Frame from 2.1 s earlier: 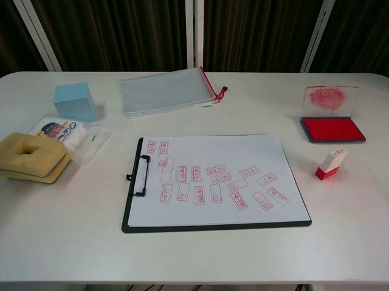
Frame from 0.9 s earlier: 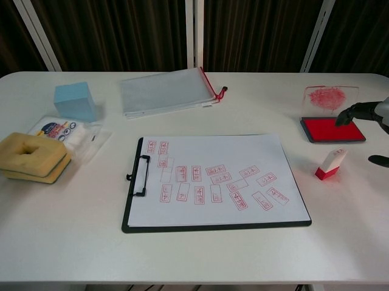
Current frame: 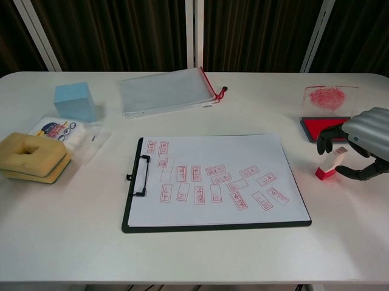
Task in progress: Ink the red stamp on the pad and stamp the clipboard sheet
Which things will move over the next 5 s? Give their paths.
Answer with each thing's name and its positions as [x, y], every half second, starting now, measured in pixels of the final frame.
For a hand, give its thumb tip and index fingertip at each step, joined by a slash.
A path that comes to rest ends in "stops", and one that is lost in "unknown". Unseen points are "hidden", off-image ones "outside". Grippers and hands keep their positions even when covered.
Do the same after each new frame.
white stamp with red base: [331, 164] [331, 164] [332, 163] [339, 146] [350, 117] [348, 113] [340, 119] [339, 118] [335, 107] [295, 114] [235, 136]
right robot hand: [337, 169]/[320, 152] [334, 167]/[321, 154] [334, 165]/[324, 155] [340, 149]/[334, 138] [351, 119]/[346, 109] [348, 112]/[344, 103] [339, 119]/[335, 110] [338, 121]/[333, 110] [335, 109]/[330, 98] [296, 115]/[291, 104] [236, 138]/[229, 127]

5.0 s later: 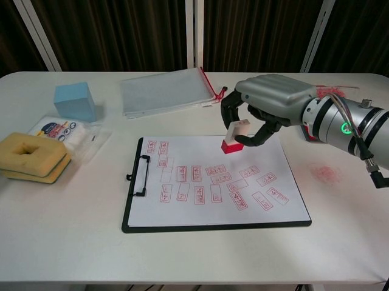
white stamp with red base: [235, 136] [239, 147] [242, 153] [241, 154] [241, 154] [245, 145] [258, 101] [327, 132] [340, 162] [335, 165] [338, 169]
right robot hand: [236, 138]/[229, 127] [239, 148]/[232, 138] [242, 154]/[235, 145] [241, 156]/[234, 147] [241, 158]/[234, 148] [245, 150]/[237, 140] [258, 105]/[250, 93] [327, 135]/[320, 124] [340, 166]/[333, 155] [336, 170]/[327, 158] [339, 176]/[324, 162]

